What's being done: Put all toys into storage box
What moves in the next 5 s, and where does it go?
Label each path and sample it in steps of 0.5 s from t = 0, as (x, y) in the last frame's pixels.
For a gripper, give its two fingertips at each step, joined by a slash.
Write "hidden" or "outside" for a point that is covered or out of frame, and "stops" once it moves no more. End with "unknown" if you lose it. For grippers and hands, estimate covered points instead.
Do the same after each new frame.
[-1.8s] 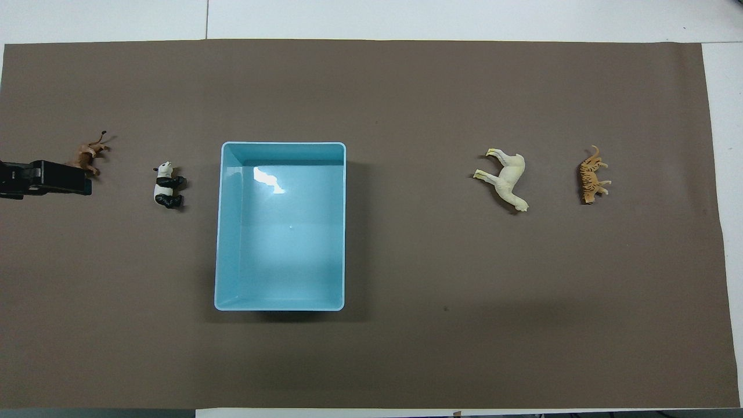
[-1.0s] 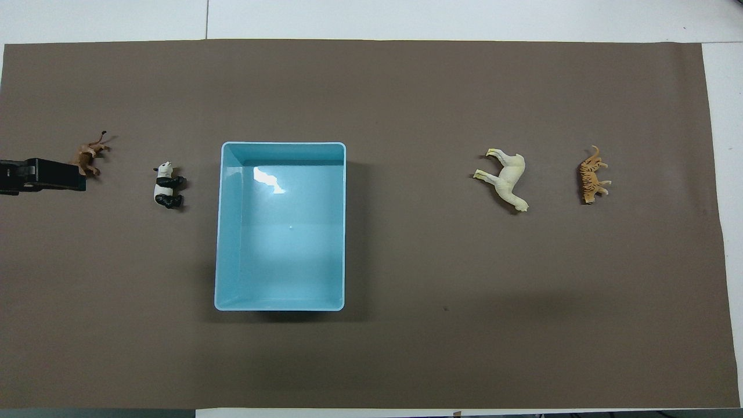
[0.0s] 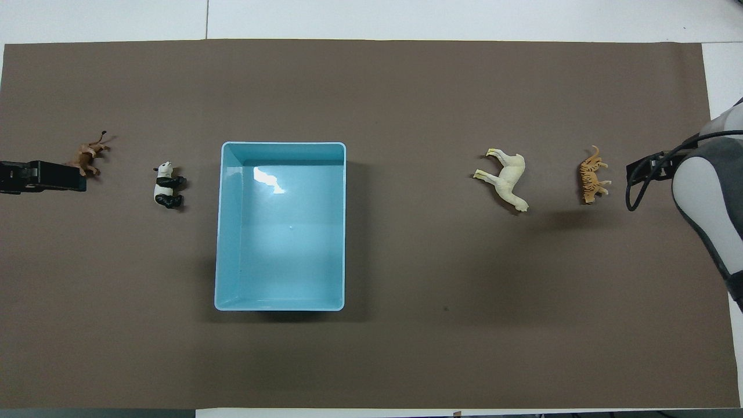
toy panda: (167, 186) (167, 186) (167, 186) (167, 186) (168, 186) (173, 179) (223, 167) (326, 200) (329, 204) hidden hidden
orange toy tiger: (592, 176) (592, 176) (592, 176) (592, 176) (593, 175) (607, 168) (657, 163) (644, 164) (480, 176) hidden hidden
robot's left gripper: (81, 181)/(21, 183) (135, 175)/(87, 176) (167, 174)/(125, 173) (183, 183)/(142, 181) (185, 185)/(152, 183) (178, 182)/(156, 181) (245, 159)/(218, 165) (257, 167)/(207, 176) (108, 155)/(60, 145) (90, 153)/(49, 139) (70, 153)/(29, 134)
robot's right gripper: (670, 176)/(622, 177) (641, 175)/(598, 175) (614, 168)/(573, 169) (605, 174)/(570, 174) (586, 175)/(573, 174) (601, 164)/(586, 164) (667, 160)/(648, 161) (656, 161)/(637, 162) (461, 177)/(440, 173) (308, 201)/(290, 197) (313, 216)/(276, 204)

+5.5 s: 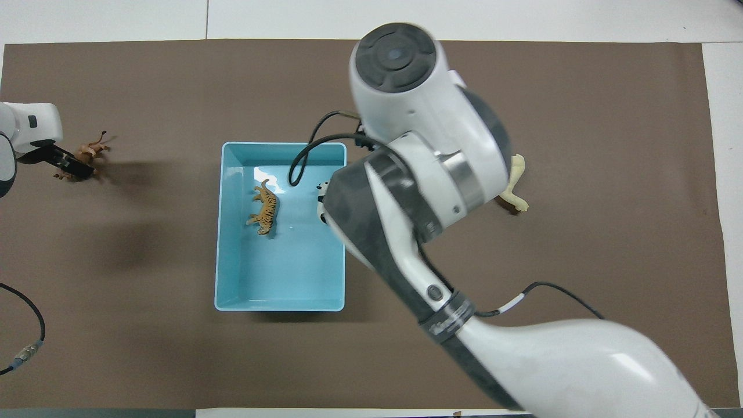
brown toy lion: (84, 163) (84, 163) (84, 162) (83, 151) (115, 136) (202, 148) (264, 178) (297, 201) (297, 197) (298, 189) (298, 185)
cream toy llama: (505, 179) hidden hidden (505, 180) (517, 173) (539, 160) (500, 168) (440, 178) hidden (293, 252) (293, 252)
robot's left gripper: (84, 169)/(48, 149) (94, 175)/(59, 155) (96, 177)/(65, 160) (87, 172)/(70, 163) (114, 137)/(92, 133) (237, 156)/(213, 162) (235, 154)/(183, 167) (111, 141)/(49, 151) (68, 195)/outside (76, 202)/(7, 202) (92, 199)/(27, 198)
robot's right gripper: (422, 172)/(374, 154) (525, 153)/(483, 136) (531, 179)/(493, 165) (522, 181)/(492, 172) (519, 176)/(502, 171) (550, 159)/(526, 153) (528, 163)/(504, 158) (363, 196)/(339, 190) (289, 221)/(268, 215) (326, 226)/(279, 206) (492, 129)/(440, 102)

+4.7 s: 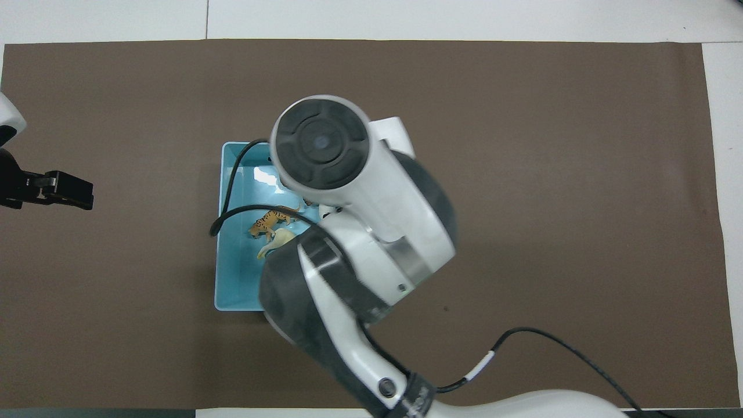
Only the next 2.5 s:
robot's left gripper: (83, 201)/(16, 201) (93, 198)/(28, 198) (109, 188)/(48, 189) (111, 187)/(51, 188) (112, 192)/(52, 193) (113, 194)/(54, 194)
robot's right gripper: (360, 195)/(312, 171) (561, 116)/(507, 96) (683, 105)/(627, 104) outside/(695, 154) outside/(720, 198) outside/(733, 195)

